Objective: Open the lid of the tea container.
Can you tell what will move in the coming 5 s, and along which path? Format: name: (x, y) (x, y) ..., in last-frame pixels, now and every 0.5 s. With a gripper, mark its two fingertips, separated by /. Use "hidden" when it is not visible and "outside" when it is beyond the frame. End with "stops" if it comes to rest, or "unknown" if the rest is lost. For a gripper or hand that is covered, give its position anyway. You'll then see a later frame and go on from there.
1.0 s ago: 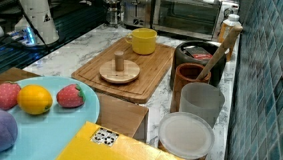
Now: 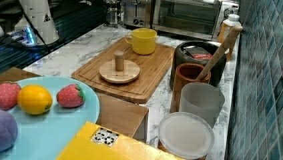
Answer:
black robot gripper: outside outside outside outside outside outside (103, 42)/(127, 34) (108, 46)/(130, 38) (115, 53)/(135, 45) (113, 62)/(132, 55) (111, 68)/(130, 61)

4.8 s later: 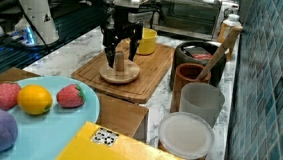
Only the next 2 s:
black robot gripper: (111, 68)/(131, 61) (110, 69)/(130, 62) (108, 70)/(126, 64) (110, 70)/(122, 66) (111, 69)/(120, 67)

